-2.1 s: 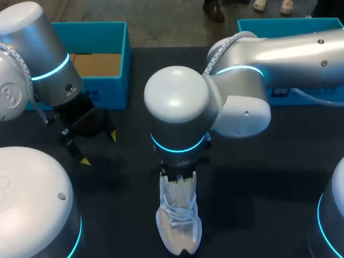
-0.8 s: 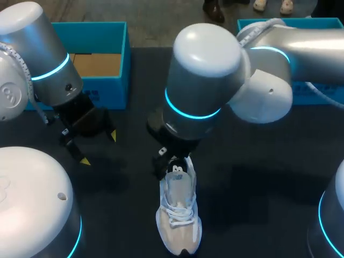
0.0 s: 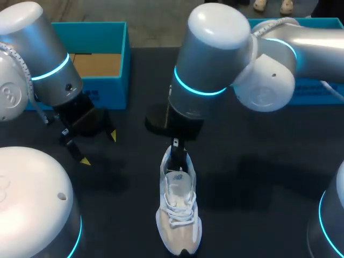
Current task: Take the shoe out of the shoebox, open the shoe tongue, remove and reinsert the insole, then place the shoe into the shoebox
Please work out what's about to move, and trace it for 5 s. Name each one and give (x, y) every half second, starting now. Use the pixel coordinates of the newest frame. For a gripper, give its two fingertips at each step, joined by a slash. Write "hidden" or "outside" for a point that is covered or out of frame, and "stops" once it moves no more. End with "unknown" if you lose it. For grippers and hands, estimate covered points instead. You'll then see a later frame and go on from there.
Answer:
white and beige sneaker: (178, 201) (178, 201) (178, 201) (178, 201) (168, 198) (176, 182) (189, 166) (198, 153) (208, 133) (220, 114) (232, 94)
robot's left gripper: (111, 141)/(89, 162) (111, 141)/(89, 162) (111, 141)/(89, 162) (111, 141)/(89, 162) (111, 141)/(89, 162) (111, 141)/(89, 162) (111, 141)/(89, 162) (110, 139)/(89, 160) (88, 122)/(78, 145) (66, 113)/(69, 134) (38, 105)/(56, 121)
robot's right gripper: (171, 170)/(174, 142) (167, 166)/(169, 139) (171, 164)/(171, 138) (176, 162)/(175, 140) (172, 156)/(172, 151) (178, 145)/(178, 142) (189, 116)/(189, 113) (197, 115)/(197, 111) (211, 86)/(211, 82) (232, 71)/(232, 68) (240, 49)/(240, 45)

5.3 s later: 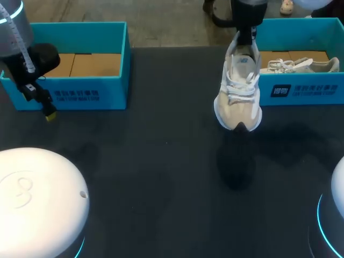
white and beige sneaker: (239, 83) (255, 61) (270, 41) (271, 33) (271, 32) (271, 31) (277, 26) (285, 20) (291, 11) (292, 12) (292, 17)
robot's left gripper: (32, 100)/(51, 117) (16, 96)/(41, 104) outside/(22, 87) outside/(13, 78) outside/(7, 69) outside/(6, 61) stops
robot's right gripper: (241, 46)/(241, 42) (253, 28)/(252, 24) (262, 2)/outside outside outside outside outside (312, 2)/outside (332, 6)/(335, 5) (331, 8)/(334, 6) (333, 16)/(336, 14)

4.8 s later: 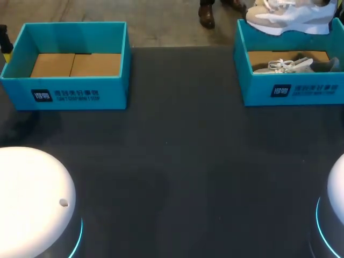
white and beige sneaker: (292, 13) (291, 23) (292, 26) (292, 30) (291, 33) (292, 33) (292, 34) (291, 38) (290, 43) (289, 48) (290, 50)
robot's right gripper: (332, 10)/(335, 8) (331, 22)/(334, 21) (331, 23)/(335, 22) (332, 30)/(335, 29) (329, 33)/(332, 32) (332, 31)/(335, 30) (331, 32)/(334, 31) (328, 36)/(331, 35) (327, 41)/(330, 40) (325, 47)/(328, 46) (326, 50)/(329, 49)

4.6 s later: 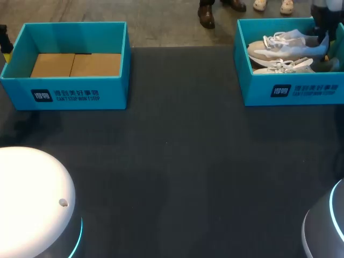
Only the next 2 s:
robot's right gripper: (325, 48)/(328, 47) (326, 50)/(329, 49) (318, 48)/(337, 42) (317, 39)/(342, 33) (316, 29)/(343, 27)

